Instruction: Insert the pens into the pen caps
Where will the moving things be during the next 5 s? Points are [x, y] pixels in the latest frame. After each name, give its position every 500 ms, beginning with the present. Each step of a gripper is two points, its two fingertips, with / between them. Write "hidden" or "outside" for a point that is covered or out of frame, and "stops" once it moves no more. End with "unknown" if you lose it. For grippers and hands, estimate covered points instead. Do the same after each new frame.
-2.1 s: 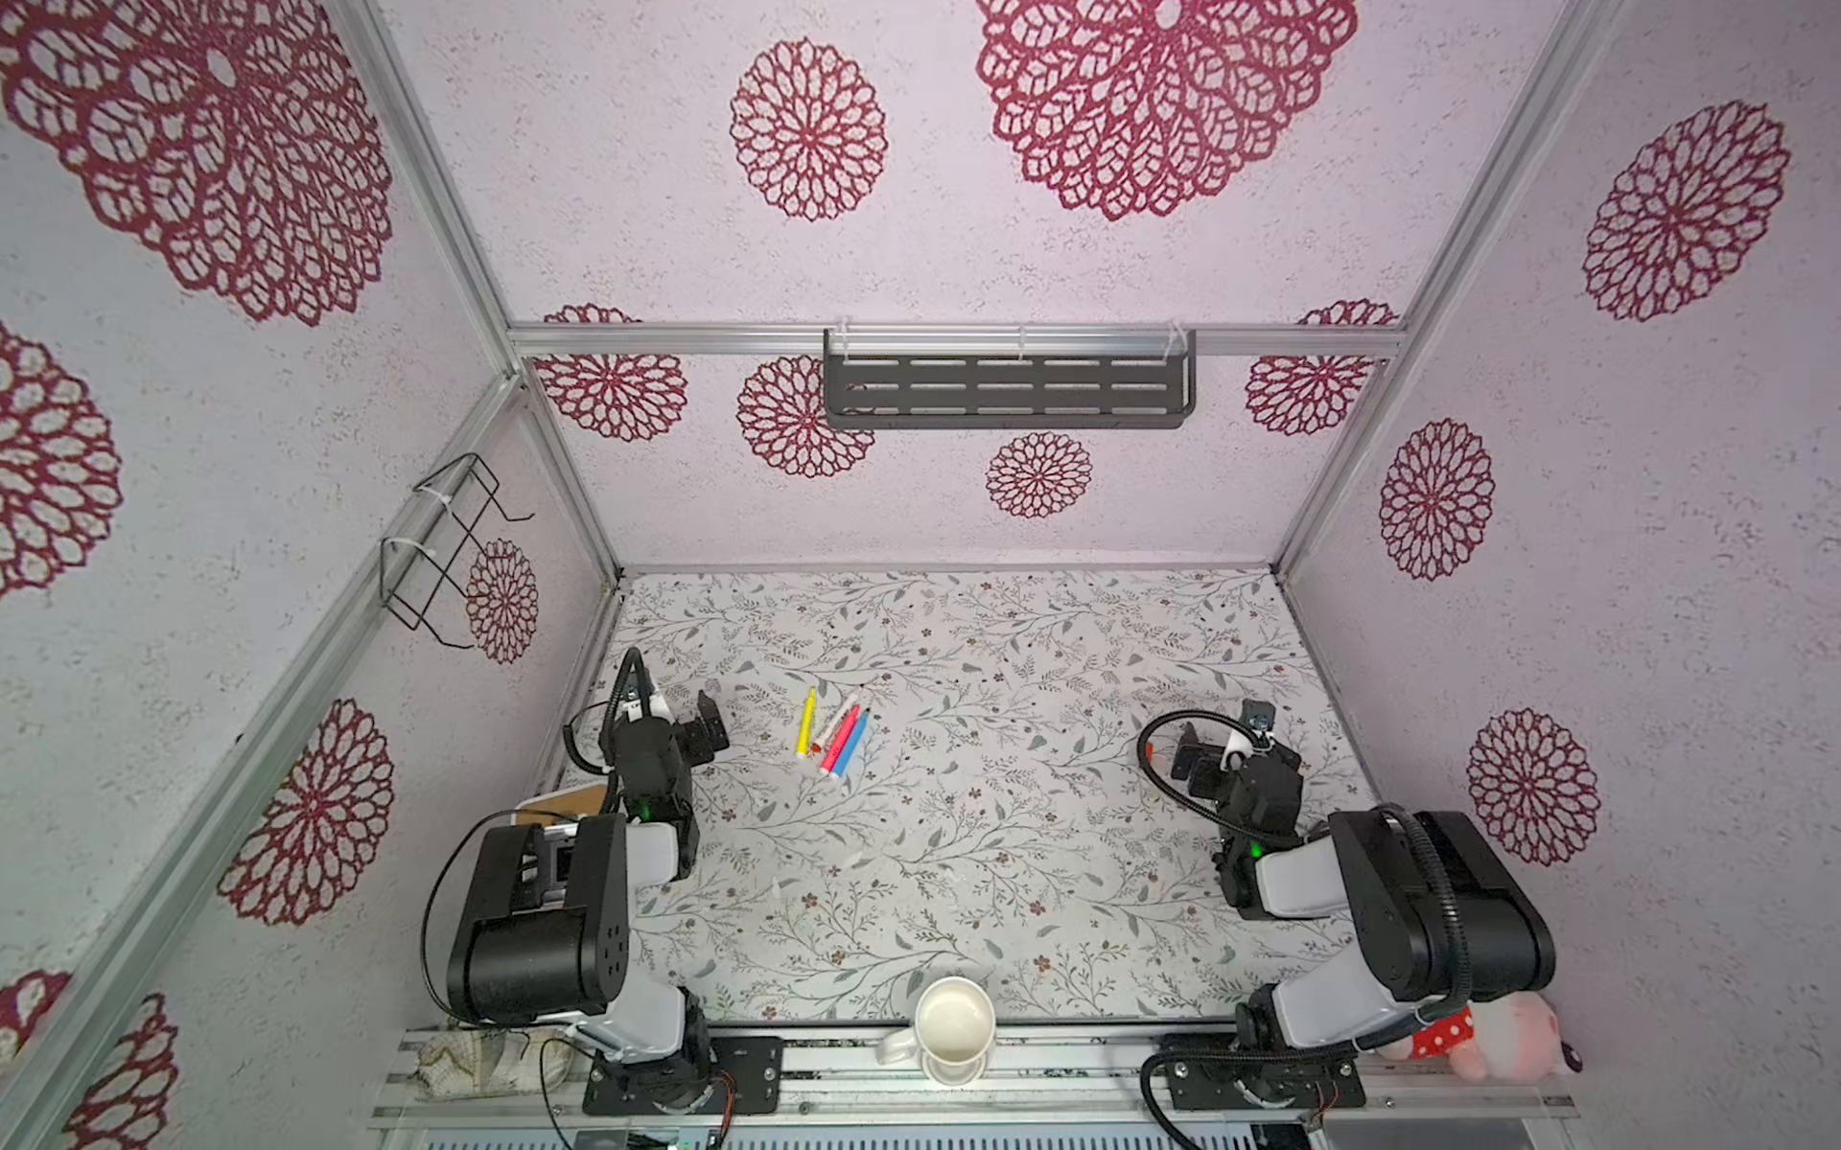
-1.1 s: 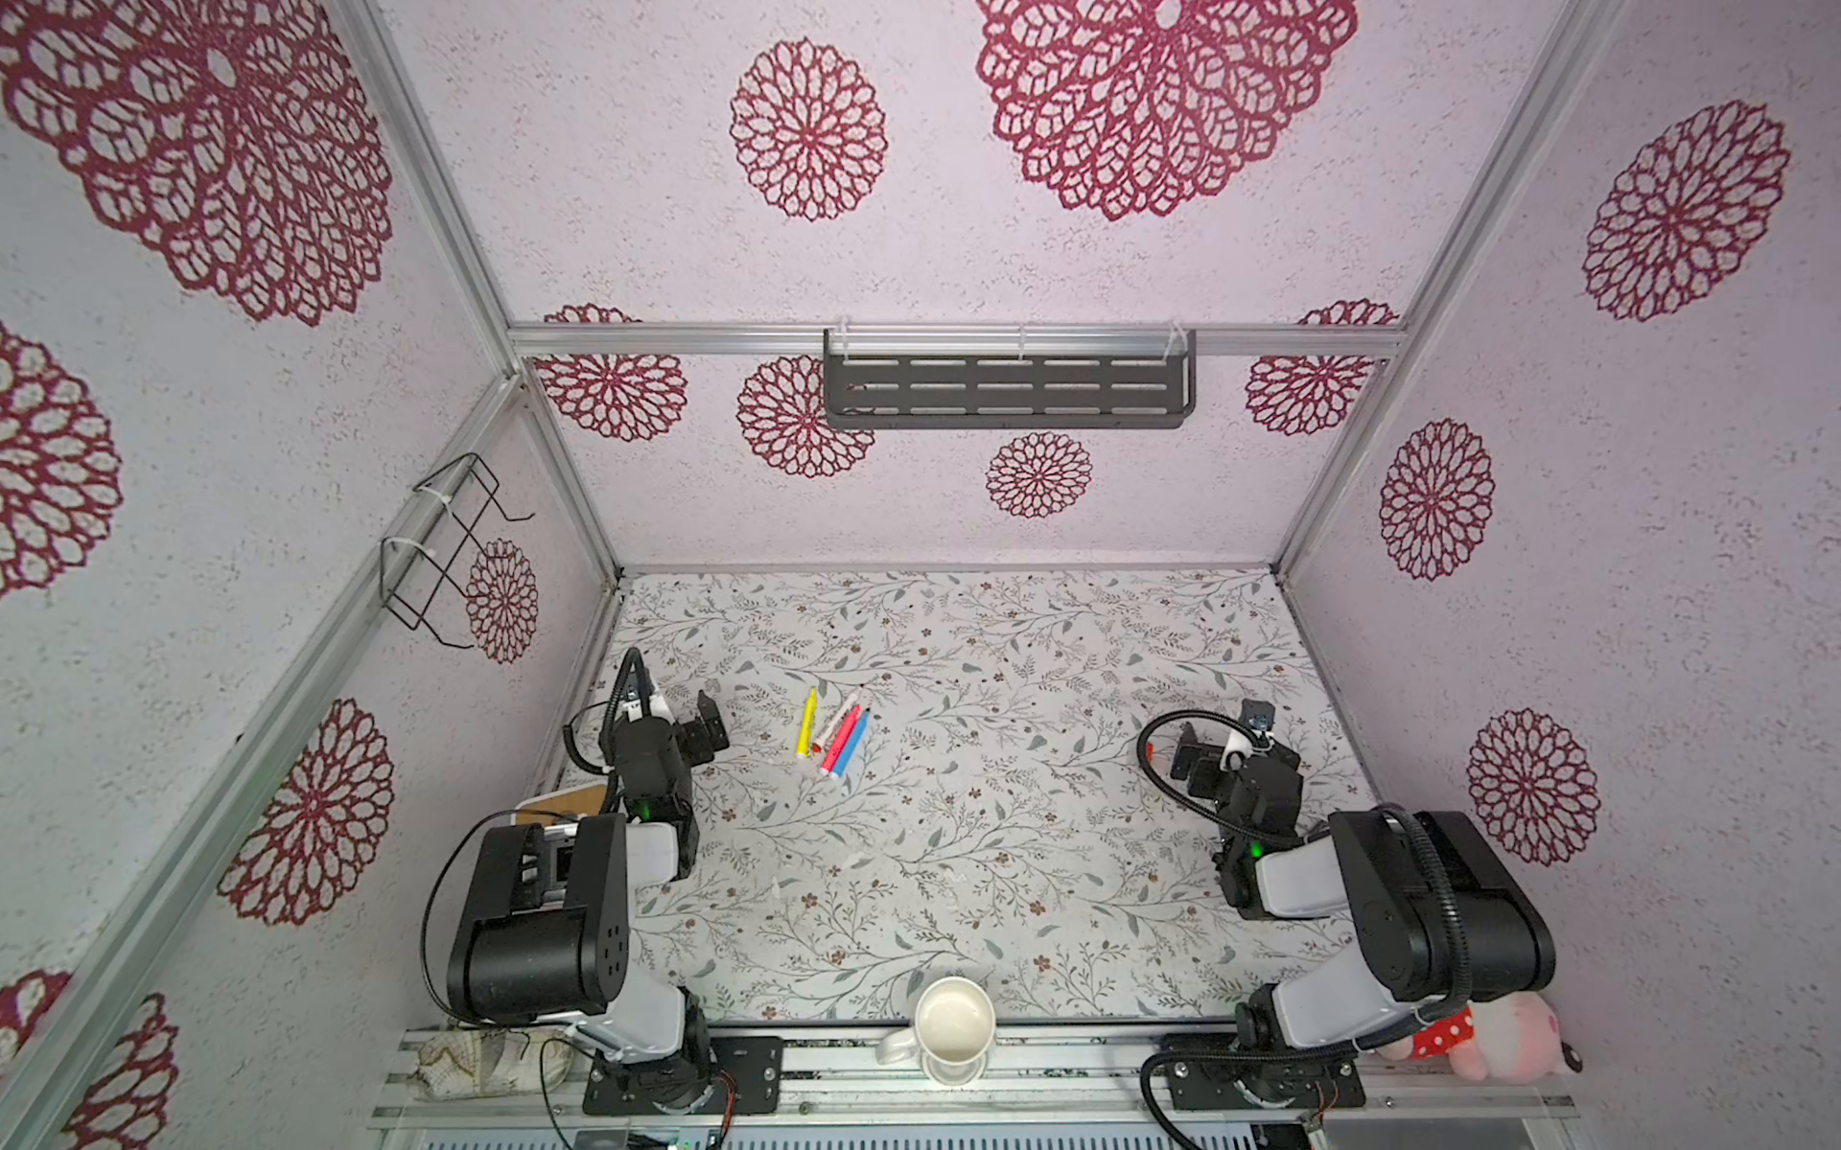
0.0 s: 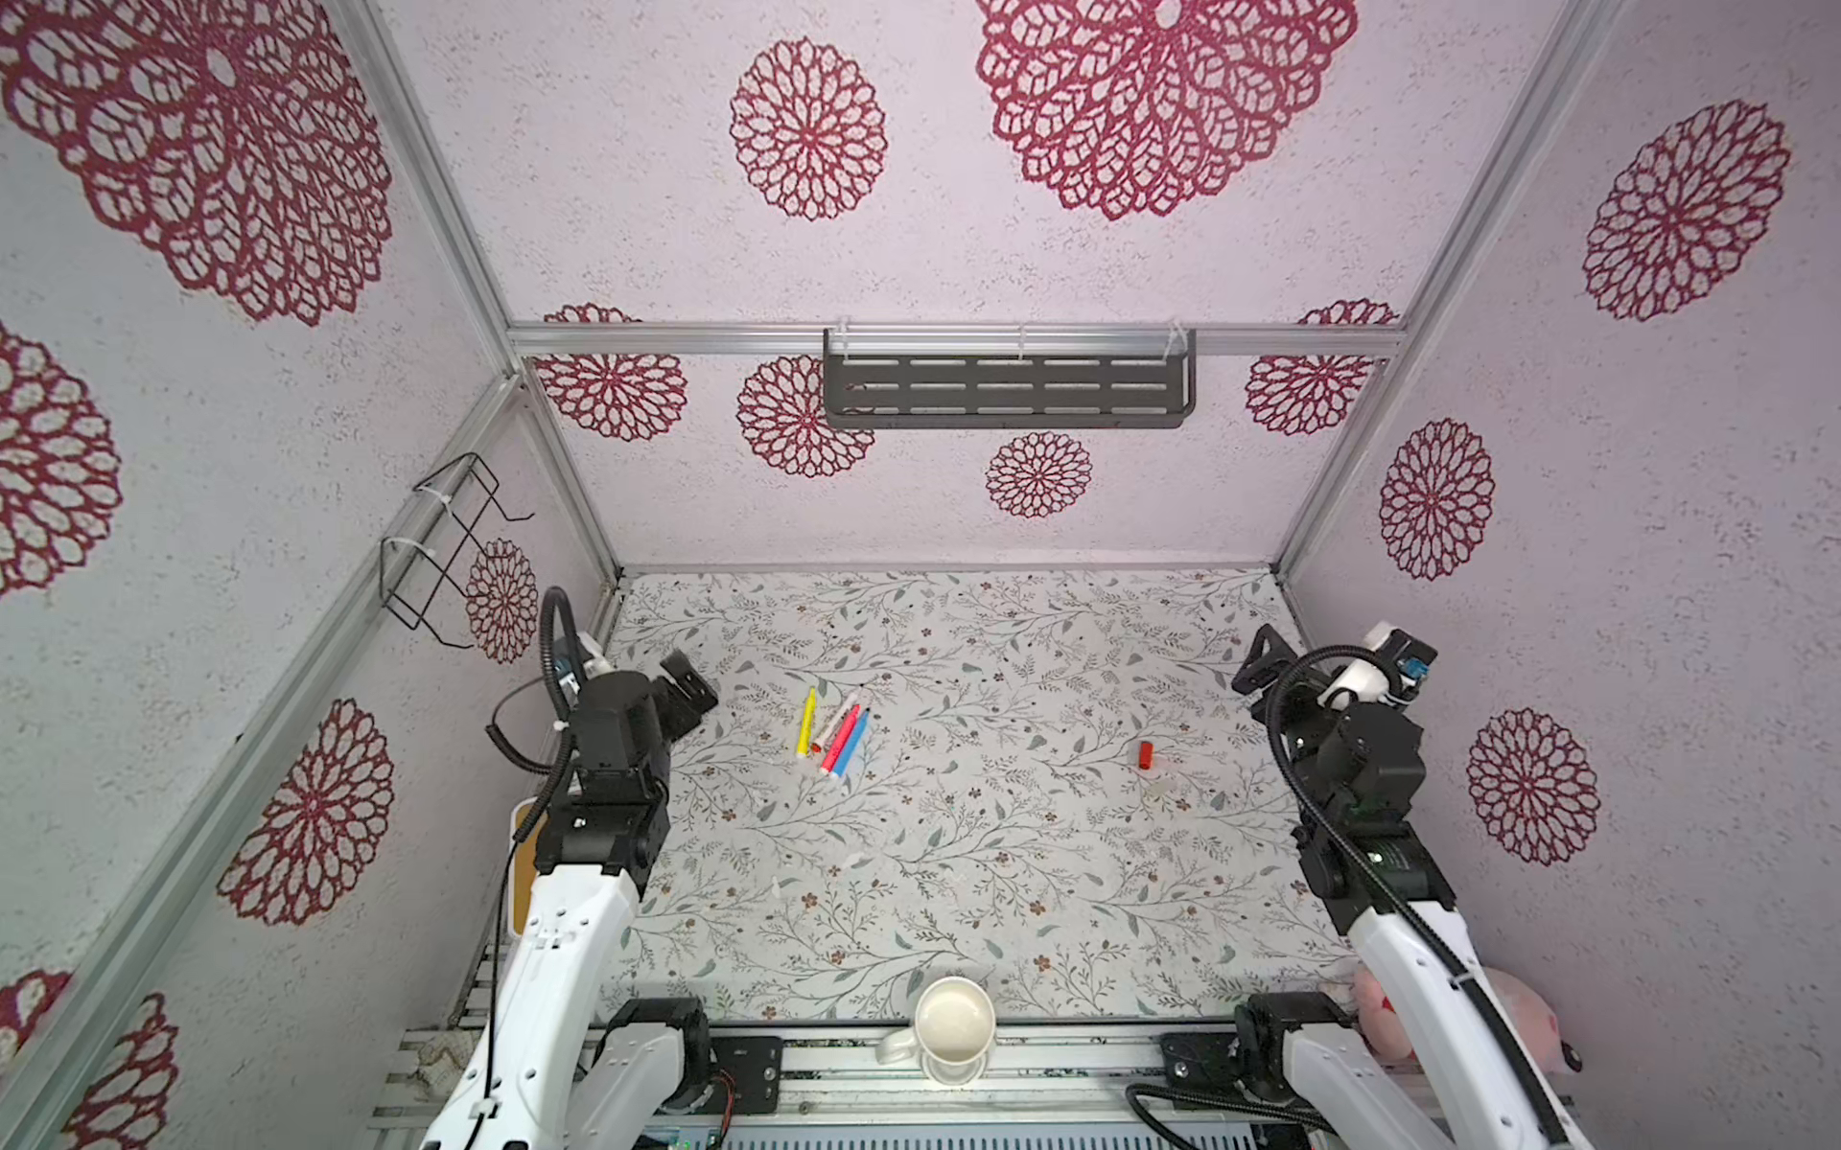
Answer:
yellow highlighter pen: [805, 722] [805, 722] [805, 722] [805, 722] [805, 722] [805, 722] [805, 722] [805, 722] [806, 721] [813, 716] [889, 716]
robot's left gripper: [617, 707]/[684, 660] [739, 769]/[802, 745] [767, 711]/[806, 696] [770, 732]/[806, 721] [777, 735]/[810, 727] [780, 735]/[810, 728] [790, 734]/[815, 728] [795, 741]/[814, 737] [798, 741]/[808, 739] [799, 722]/[809, 720] [884, 737]/[894, 737]
robot's right gripper: [1255, 632]/[1326, 669] [1143, 732]/[1203, 760] [1116, 749]/[1177, 775] [1123, 747]/[1182, 765] [1118, 756]/[1178, 773] [1121, 758]/[1179, 775] [1126, 758]/[1184, 774] [1131, 755]/[1188, 770] [1133, 754]/[1189, 770] [1127, 753]/[1181, 768] [1082, 746]/[1115, 751]

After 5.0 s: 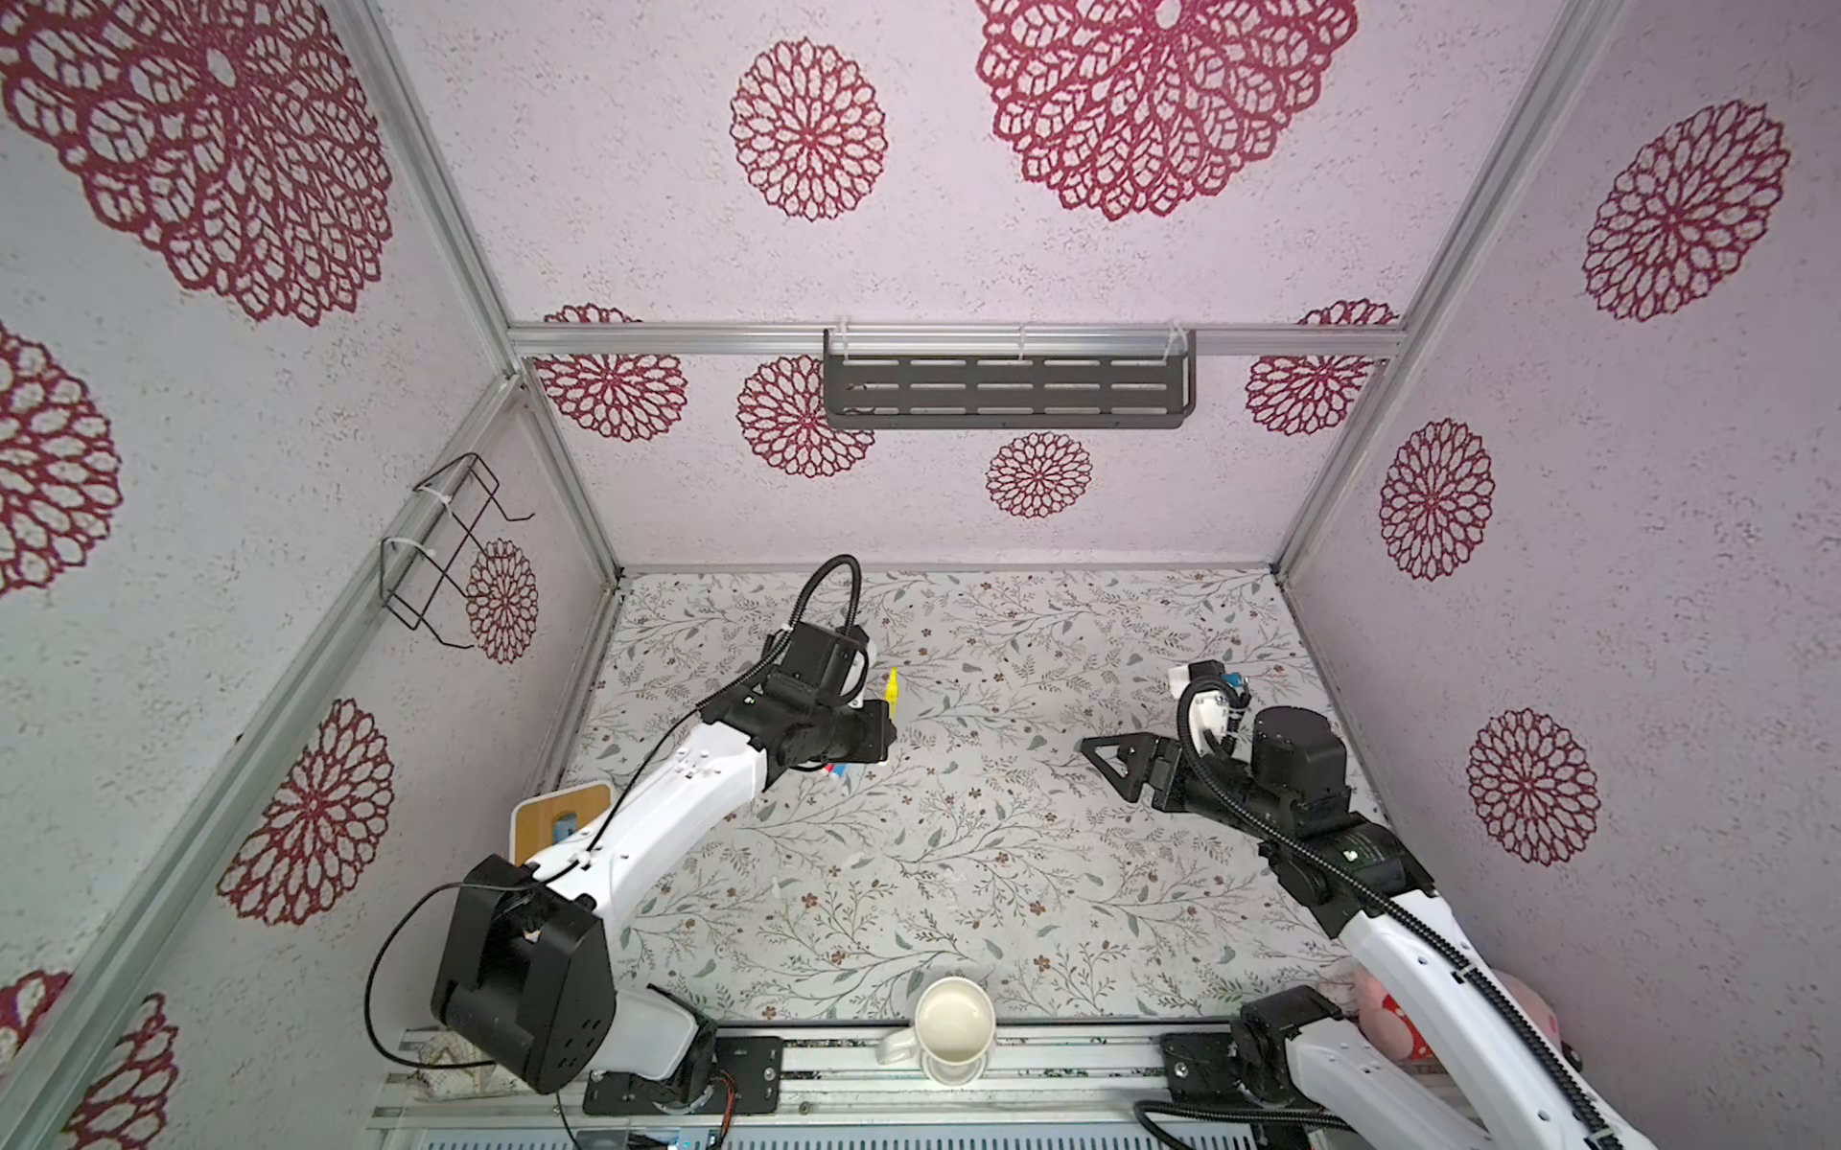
yellow highlighter pen: [889, 716] [951, 743] [970, 753] [978, 753] [981, 751] [981, 748] [983, 747] [980, 745] [968, 748] [934, 753] [915, 768]
robot's left gripper: [883, 737]/[894, 737] [948, 766]/[958, 769] [965, 777]/[974, 781] [972, 779]/[982, 782] [974, 777]/[992, 784] [982, 783]/[1006, 792] [983, 782]/[1009, 793] [987, 783]/[1001, 788] [983, 785]/[992, 789] [936, 793]/[946, 796] [919, 803]/[930, 806]
robot's right gripper: [1082, 746]/[1115, 751] [1017, 752]/[1046, 752] [972, 745]/[997, 744] [959, 741]/[974, 740] [961, 738]/[967, 738] [961, 734]/[965, 734] [961, 733]/[965, 733] [959, 730]/[963, 730] [956, 729]/[969, 730] [1048, 720]/[1098, 736] [1148, 736]/[1213, 777]

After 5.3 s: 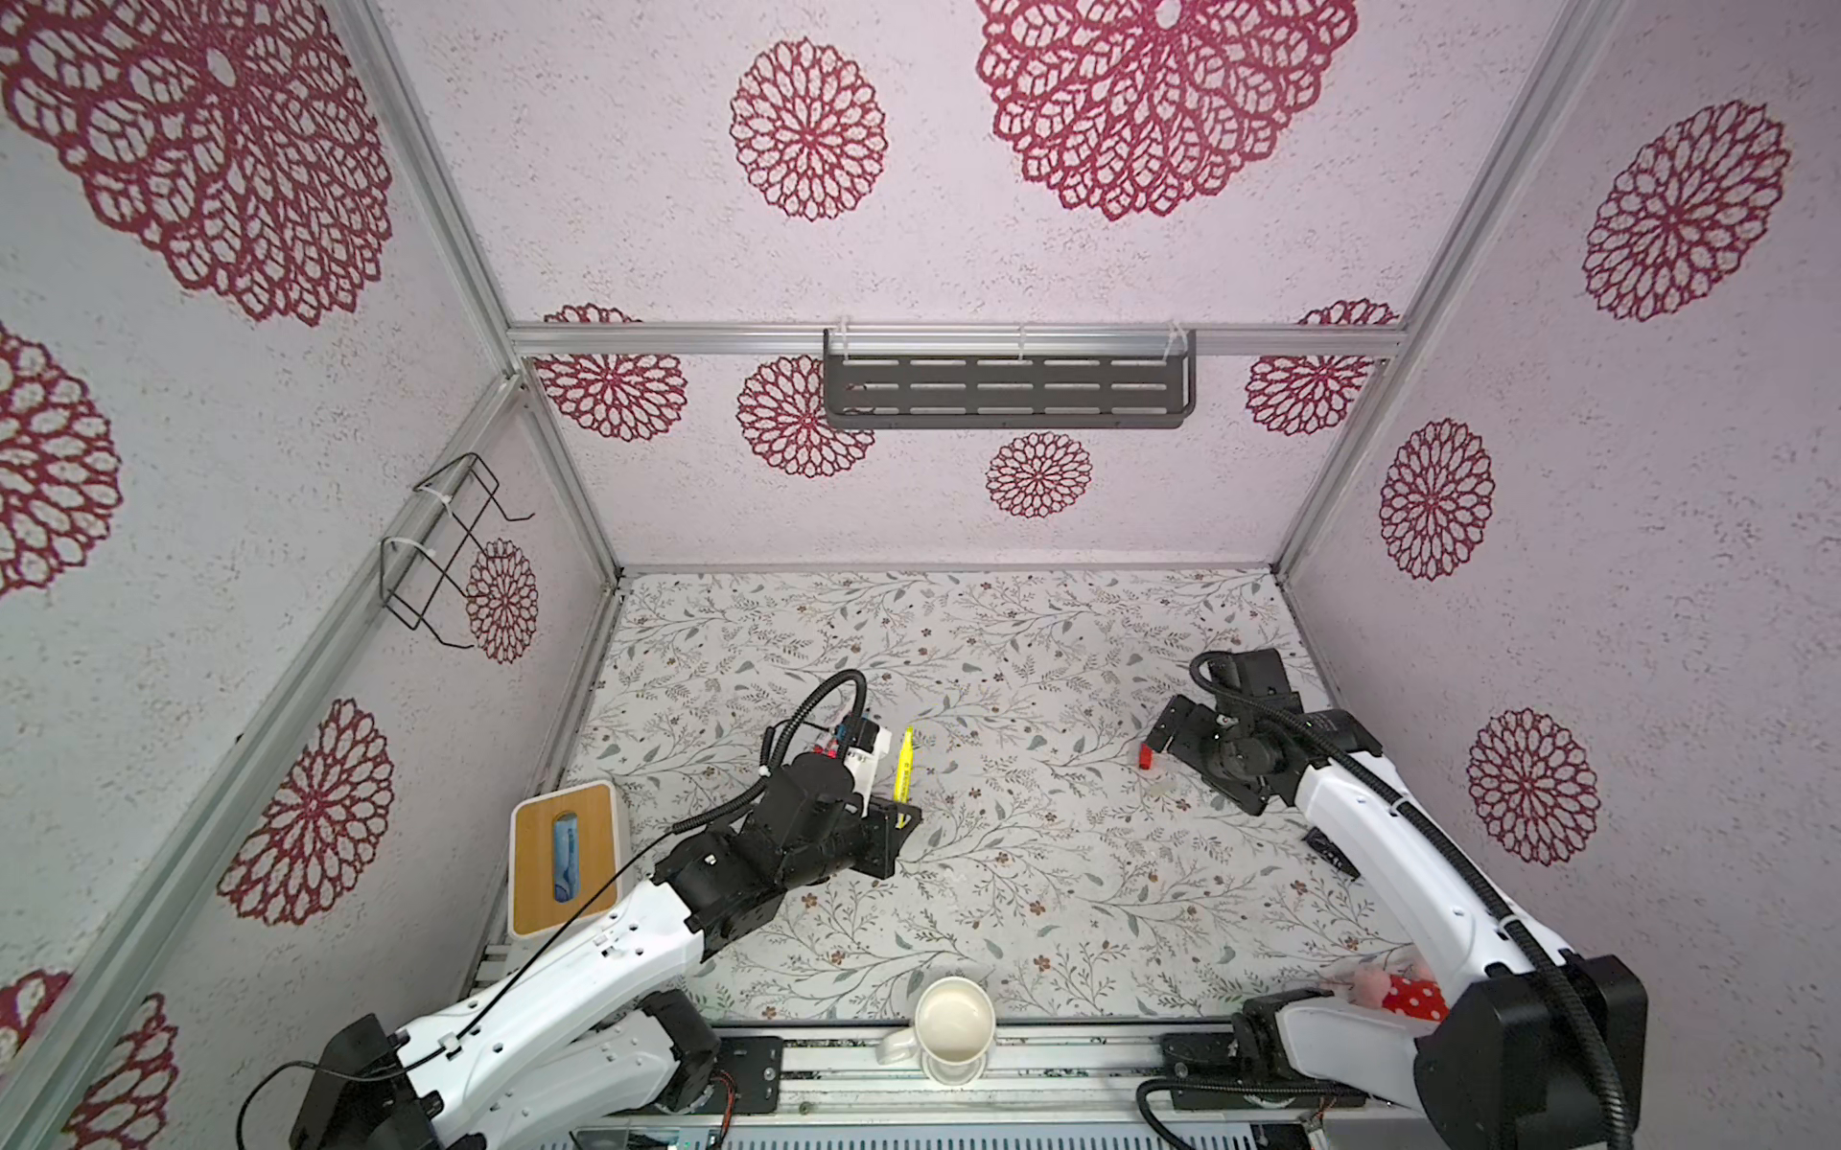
yellow highlighter pen: [903, 776] [895, 780] [889, 780] [885, 778] [880, 776] [877, 776] [874, 778] [872, 779] [892, 793] [941, 805] [973, 807]
clear pen cap: [1156, 788] [1156, 788] [1156, 788] [1156, 788] [1156, 788] [1156, 788] [1153, 786] [1151, 785] [1108, 747] [1070, 699] [1041, 697]
robot's left gripper: [908, 815]/[919, 817] [899, 819]/[910, 821] [896, 820]/[907, 822] [893, 818]/[904, 820] [888, 818]/[899, 820] [885, 819]/[896, 821] [881, 822]/[892, 824] [881, 821]/[892, 823] [900, 828]/[910, 831] [950, 839]/[960, 844] [992, 846]/[1000, 852]
robot's right gripper: [1159, 734]/[1225, 779] [1167, 743]/[1210, 780] [1164, 775]/[1200, 801] [1157, 773]/[1185, 793] [1157, 773]/[1183, 792] [1157, 780]/[1179, 796] [1161, 781]/[1171, 788] [1158, 789]/[1166, 794] [1109, 738]/[1118, 742] [1072, 696]/[1079, 699] [1038, 692]/[1043, 692]

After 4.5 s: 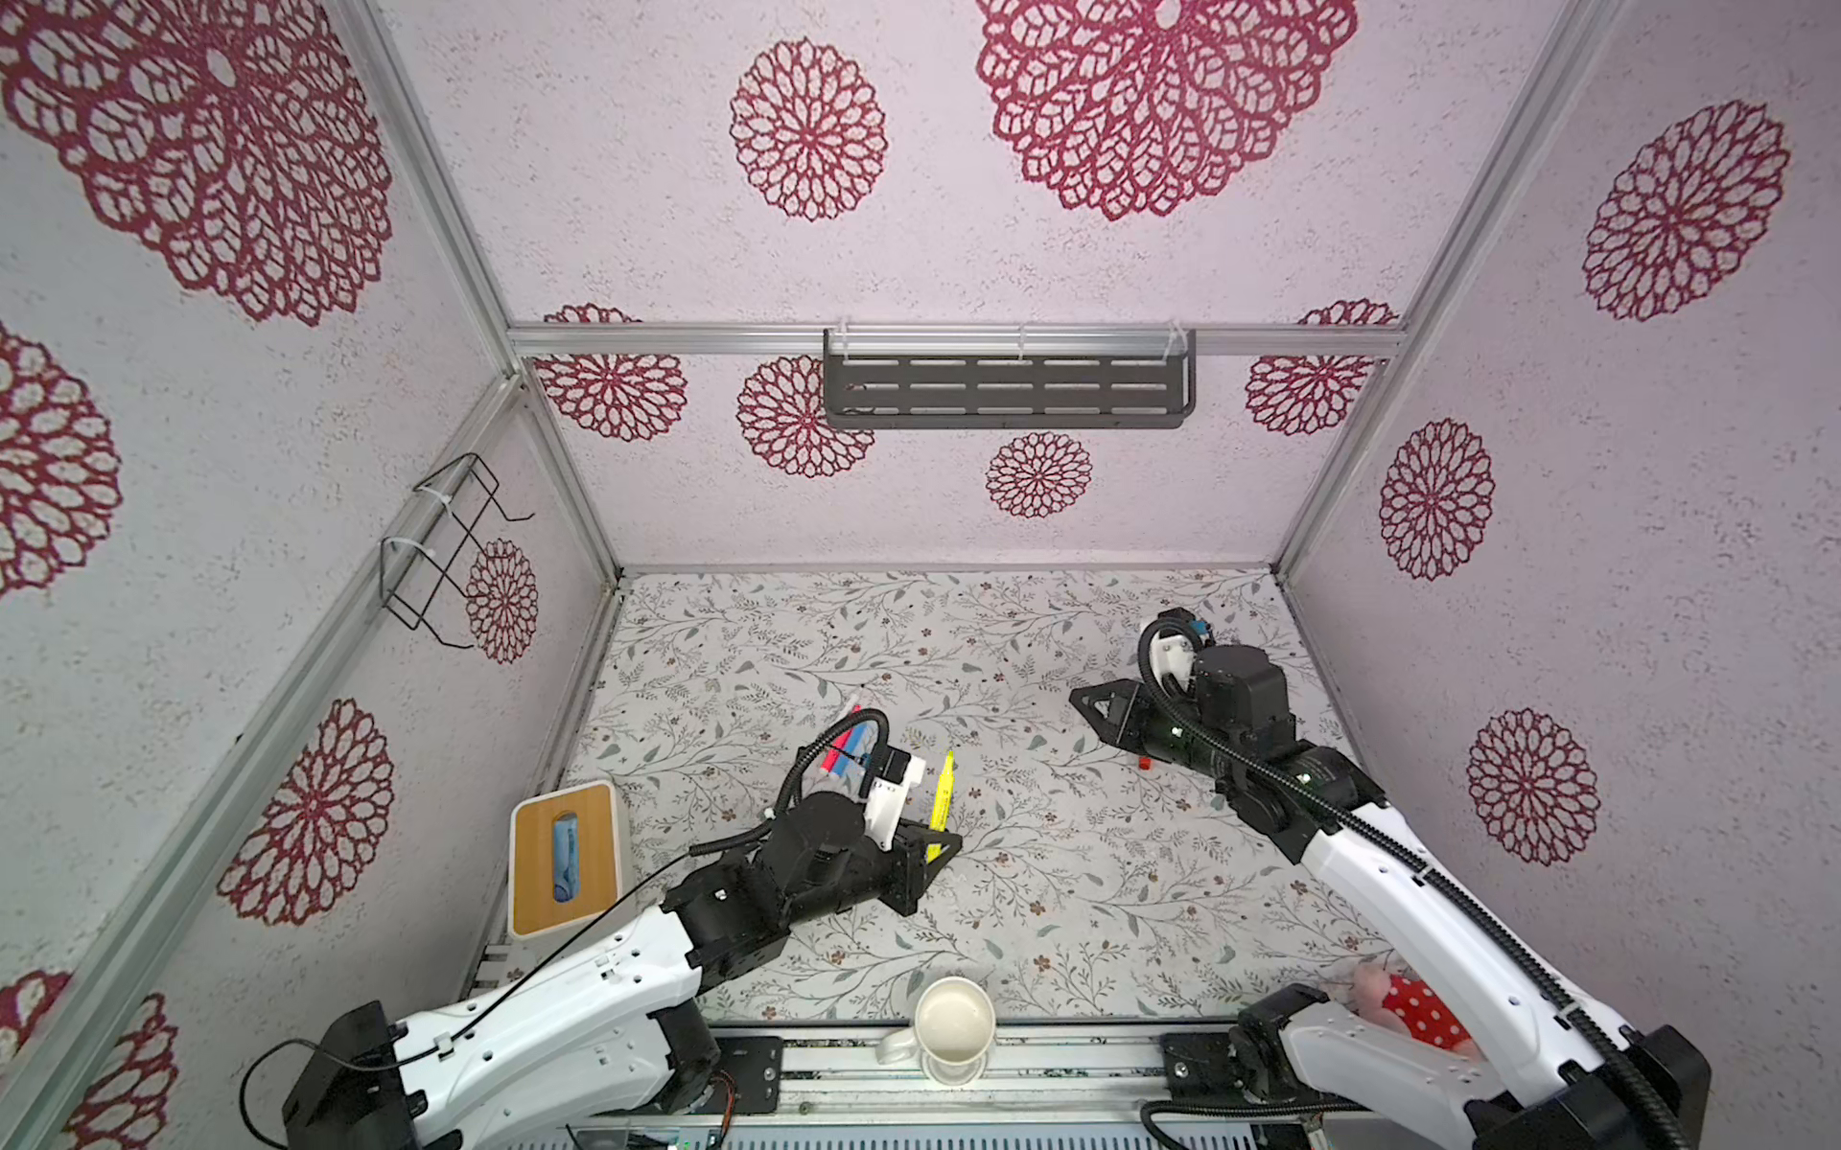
yellow highlighter pen: [941, 805] [973, 807] [985, 805] [984, 801] [983, 798] [980, 796] [976, 793] [967, 788] [957, 783] stops
clear pen cap: [1070, 699] [1041, 697] [1018, 704] [1006, 710] [998, 713] [990, 719] [982, 725] [972, 726] [963, 727] stops
robot's left gripper: [950, 839]/[960, 844] [992, 846]/[1000, 852] [999, 846]/[1007, 853] [999, 839]/[1007, 846] [1000, 839]/[1007, 846] [997, 831]/[1006, 838] [991, 823]/[1000, 830] [975, 821]/[985, 827] [966, 817]/[976, 823] [962, 792]/[972, 798] [968, 801]/[979, 807]
robot's right gripper: [1072, 696]/[1079, 699] [1038, 692]/[1043, 692] [1019, 702]/[1023, 700] [1009, 706]/[1011, 704] [999, 710]/[1001, 707] [993, 712]/[996, 710] [980, 725]/[983, 723] [961, 731]/[966, 728] [956, 733]/[963, 729] [962, 773]/[996, 744] [960, 689]/[1006, 664]

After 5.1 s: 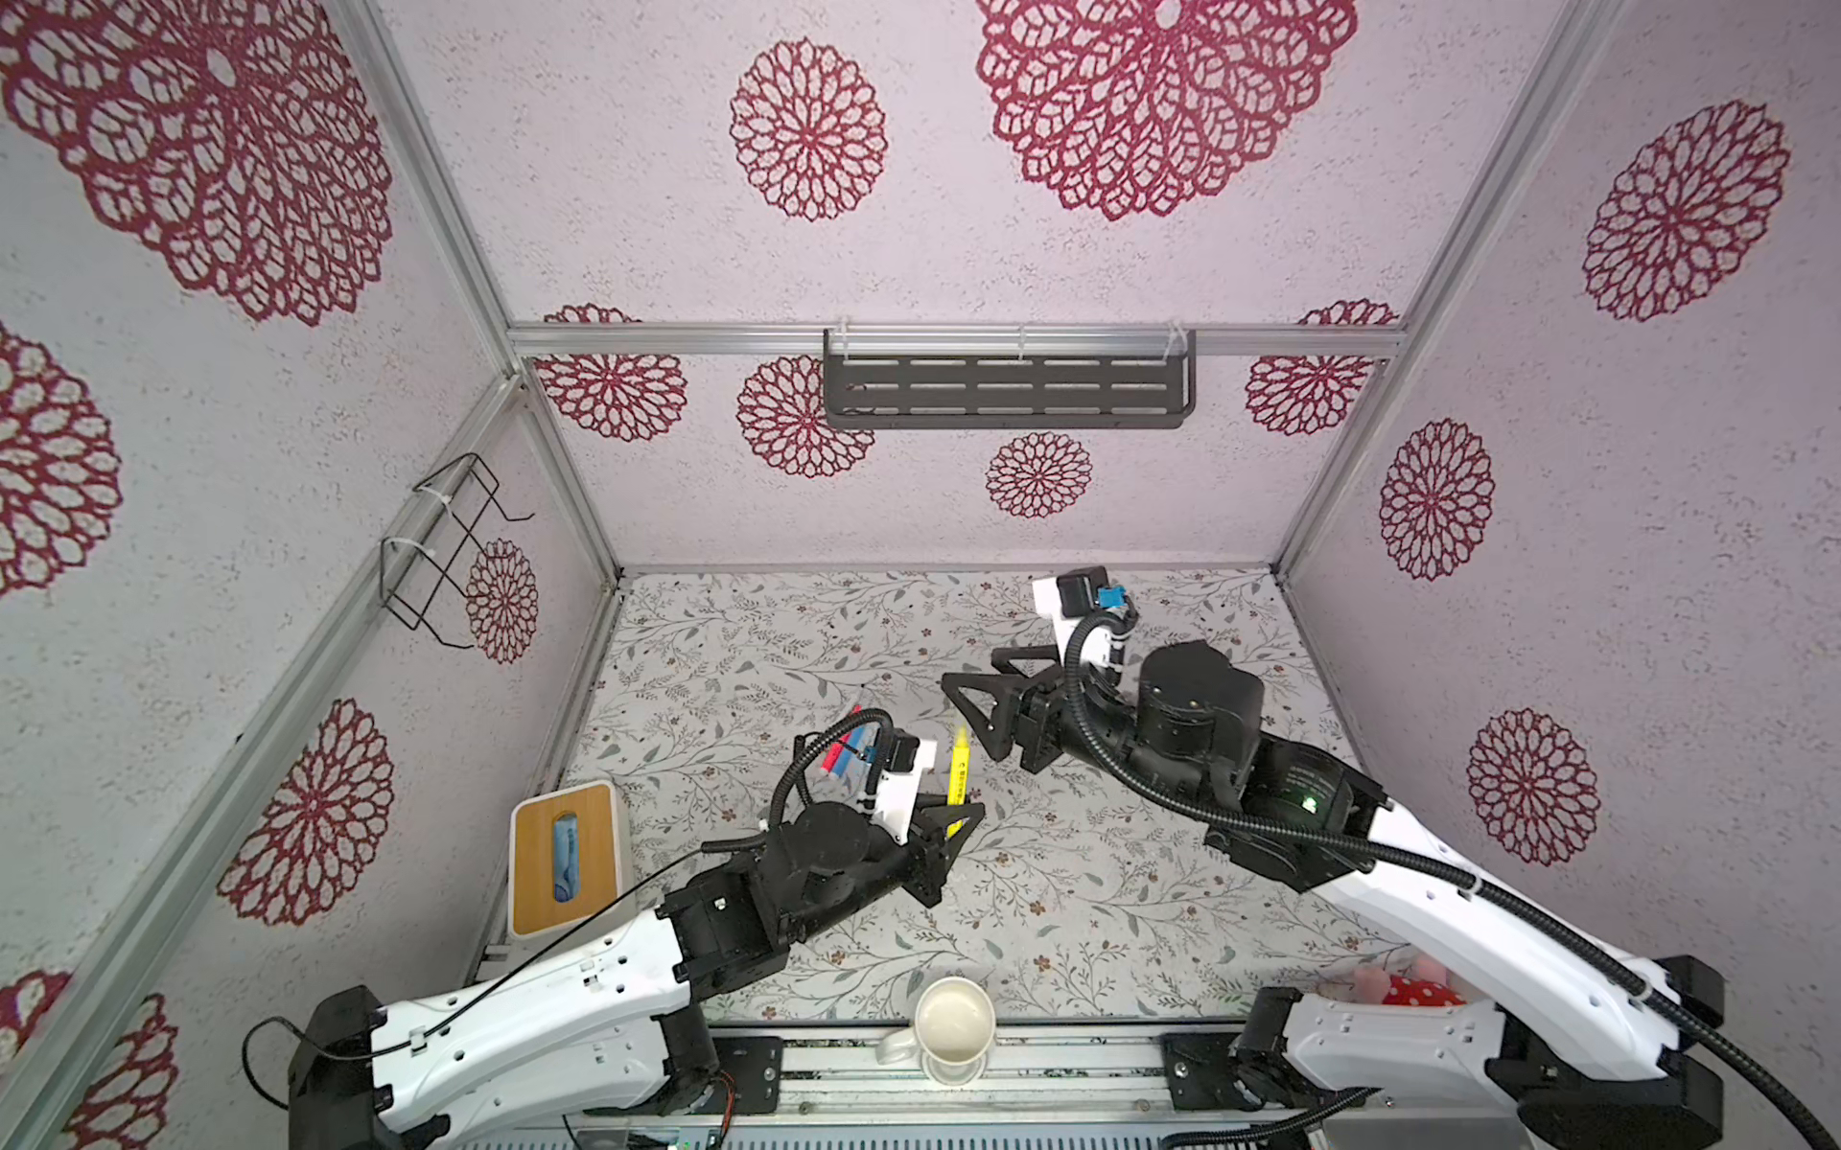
yellow highlighter pen: [958, 782] [961, 785] [964, 788] [961, 791] [953, 797] [936, 803] [924, 802] [912, 759] [926, 765] [957, 751] [982, 726]
clear pen cap: [961, 724] [964, 727] hidden hidden hidden hidden hidden [909, 693] [928, 708] [960, 694] [984, 669]
robot's left gripper: [971, 804]/[982, 811] [973, 808]/[984, 815] [974, 809]/[985, 816] [969, 812]/[980, 819] [963, 816]/[973, 823] [943, 825]/[952, 832] [932, 833]/[942, 839] [928, 777]/[938, 782] [941, 789]/[952, 795] [971, 788]/[981, 794] [1000, 752]/[1011, 757]
robot's right gripper: [946, 677]/[992, 654] [923, 696]/[957, 680] [932, 701]/[946, 695] [934, 707]/[941, 703] [932, 712]/[939, 708] [921, 721]/[928, 718] [913, 730]/[921, 728] [902, 768]/[946, 739] [983, 809]/[1018, 780] [982, 825]/[1017, 798] [999, 771]/[1035, 749]

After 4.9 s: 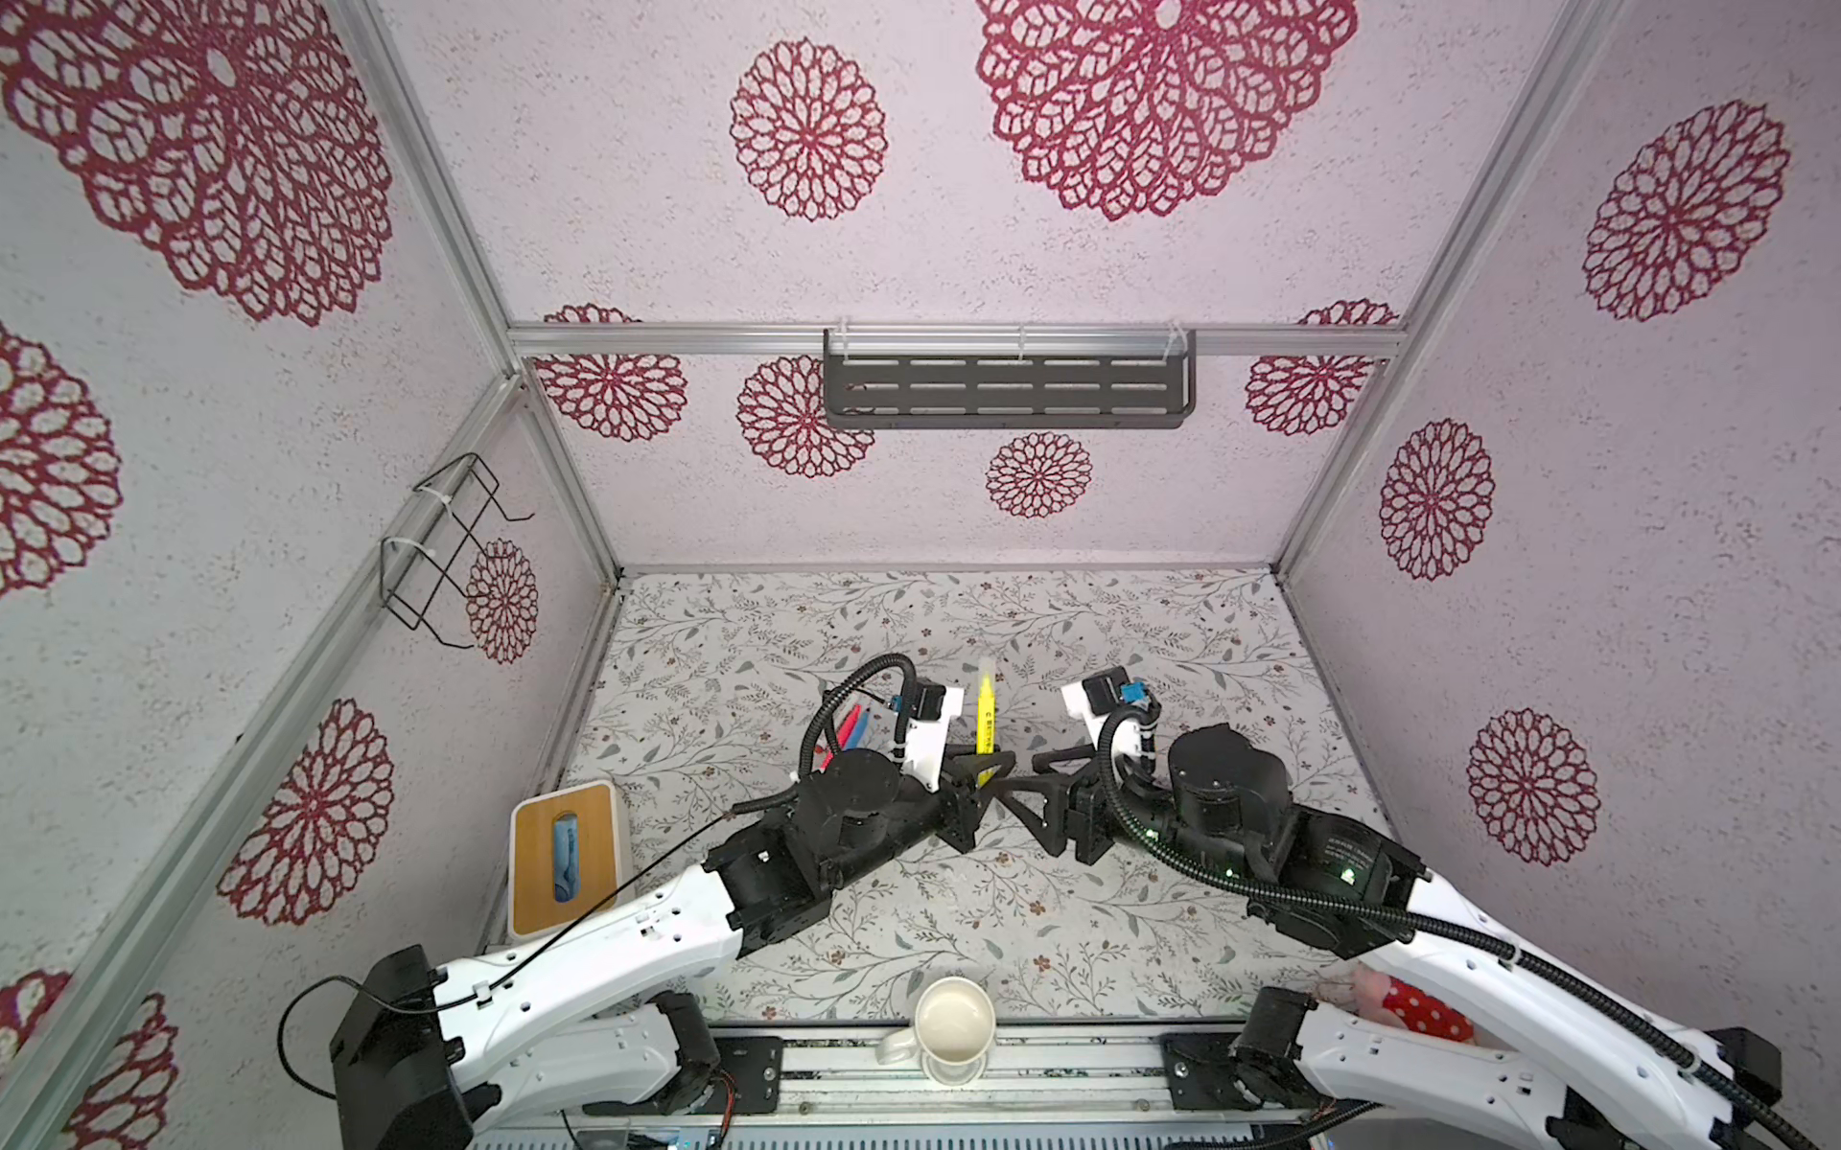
yellow highlighter pen: [984, 730] [972, 710] [979, 724] [983, 730] [990, 730] [995, 724] [1024, 708] [1117, 686] [1183, 697] [1214, 701] [1197, 690]
clear pen cap: [987, 673] [972, 653] [982, 669] [983, 676] [993, 675] [1001, 670] [1032, 655] hidden hidden hidden hidden
robot's left gripper: [1001, 753]/[1012, 759] [987, 736]/[998, 741] [994, 754]/[1004, 760] [996, 755]/[1006, 761] [1000, 756]/[1009, 762] [1001, 753]/[1011, 758] [971, 740]/[1006, 756] [925, 745]/[962, 758] [904, 751]/[944, 762] [868, 748]/[934, 762] [879, 758]/[942, 776]
robot's right gripper: [995, 785]/[1032, 761] [986, 761]/[1020, 739] [975, 733]/[1005, 713] [961, 720]/[978, 711] [968, 723]/[979, 717] [971, 729]/[978, 726] [1000, 713]/[1008, 711] [1110, 661]/[1119, 662] [1184, 683]/[1194, 685] [1205, 690]/[1216, 691] [1191, 679]/[1201, 680]

